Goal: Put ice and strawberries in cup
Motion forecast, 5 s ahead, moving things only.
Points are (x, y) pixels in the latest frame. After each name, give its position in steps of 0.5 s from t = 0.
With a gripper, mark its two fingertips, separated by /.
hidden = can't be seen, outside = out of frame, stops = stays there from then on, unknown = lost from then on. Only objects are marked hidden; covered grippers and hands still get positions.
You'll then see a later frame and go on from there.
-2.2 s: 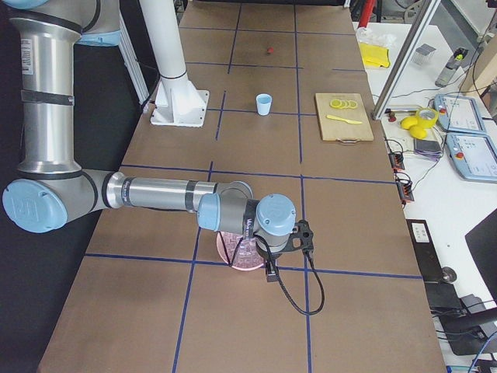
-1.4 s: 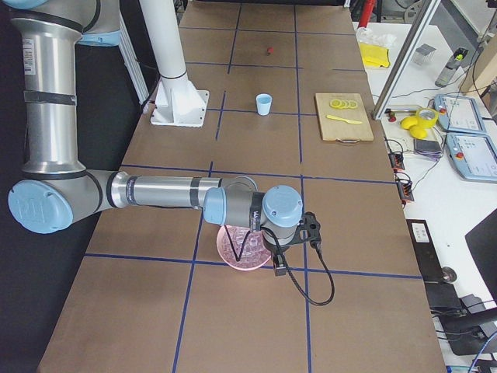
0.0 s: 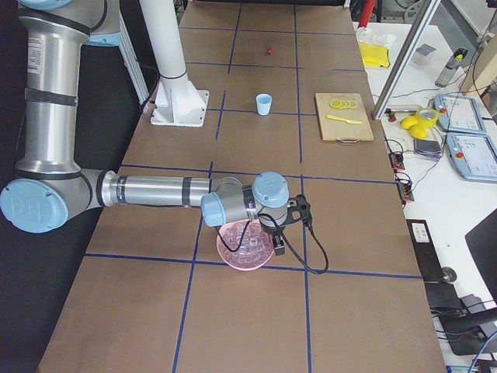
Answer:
black robot gripper: (280, 255)/(279, 250) (274, 254)/(273, 249) (269, 253)/(268, 247) (266, 250)/(265, 245) (264, 250)/(263, 244) (262, 250)/(261, 245) stops

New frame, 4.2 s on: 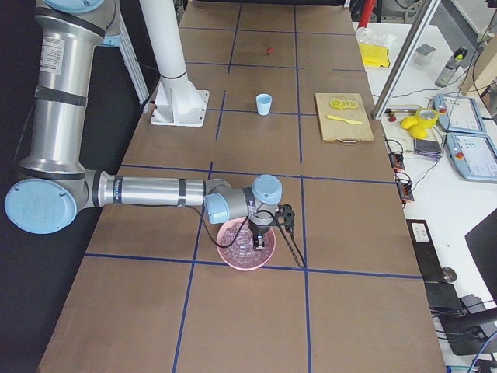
clear ice cube: (259, 248) (259, 247) (259, 247) (259, 246) (263, 232) (270, 209) (282, 158) (288, 117) (277, 105) (267, 93) (265, 91)
black robot gripper: (259, 250)/(259, 245) (259, 249)/(259, 245) (259, 249)/(259, 244) (259, 248)/(259, 244) (263, 234)/(263, 231) (270, 211)/(270, 208) (281, 160)/(282, 156) (287, 119)/(288, 115) (277, 107)/(278, 103) (267, 95)/(268, 92) (265, 93)/(266, 90)

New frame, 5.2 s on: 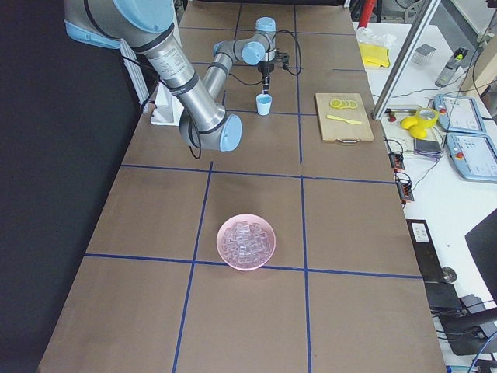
black robot gripper: (266, 93)/(266, 90) (266, 94)/(266, 90) (266, 95)/(266, 89) (266, 95)/(267, 89) (269, 97)/(270, 93) (267, 125)/(267, 121) (263, 160)/(263, 155) (260, 193)/(259, 187) (257, 215)/(255, 210) (253, 229)/(251, 224) (251, 235)/(249, 230)

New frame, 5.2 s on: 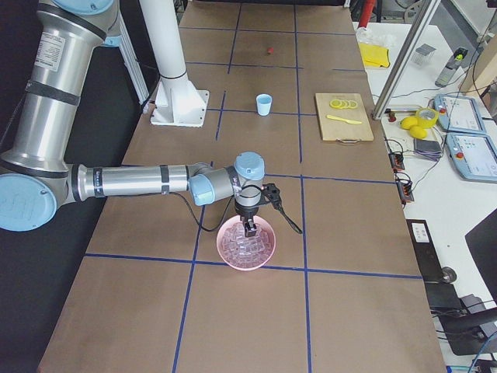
clear ice cube: (243, 242) (243, 242) (243, 242) (243, 242) (243, 242) (243, 242) (243, 242) (243, 242) (243, 242) (247, 227) (253, 201)
black robot gripper: (251, 236)/(248, 232) (250, 238)/(246, 234) (249, 240)/(244, 236) (247, 241)/(243, 237) (247, 242)/(242, 238) (247, 242)/(242, 239) (246, 243)/(241, 239) (245, 244)/(240, 240) (245, 243)/(241, 240) (248, 228)/(244, 226) (255, 202)/(251, 199)

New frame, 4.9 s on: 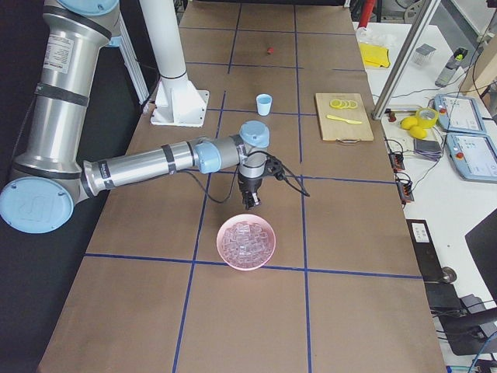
clear ice cube: (252, 207) (261, 171) (271, 135) (280, 100) (276, 96) (271, 95) (265, 94) hidden hidden hidden hidden
black robot gripper: (254, 207)/(249, 205) (262, 172)/(260, 169) (271, 137)/(270, 134) (280, 101)/(281, 98) (275, 97)/(277, 94) (270, 96)/(271, 93) (264, 96)/(266, 93) (264, 95)/(265, 91) (264, 94)/(265, 90) (264, 101)/(265, 96) (262, 129)/(263, 124)

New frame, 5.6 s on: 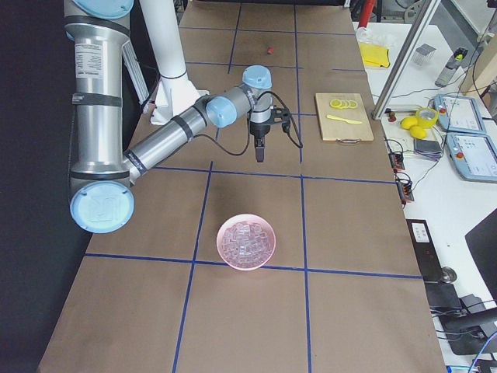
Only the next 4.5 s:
black robot gripper: (260, 162)/(260, 157) (255, 193)/(255, 188) (250, 224)/(250, 219) (247, 245)/(247, 240) (246, 254)/(246, 248) (245, 257)/(245, 252) (245, 260)/(245, 254) (245, 262)/(245, 256) (246, 259)/(245, 254) (247, 256)/(245, 252)

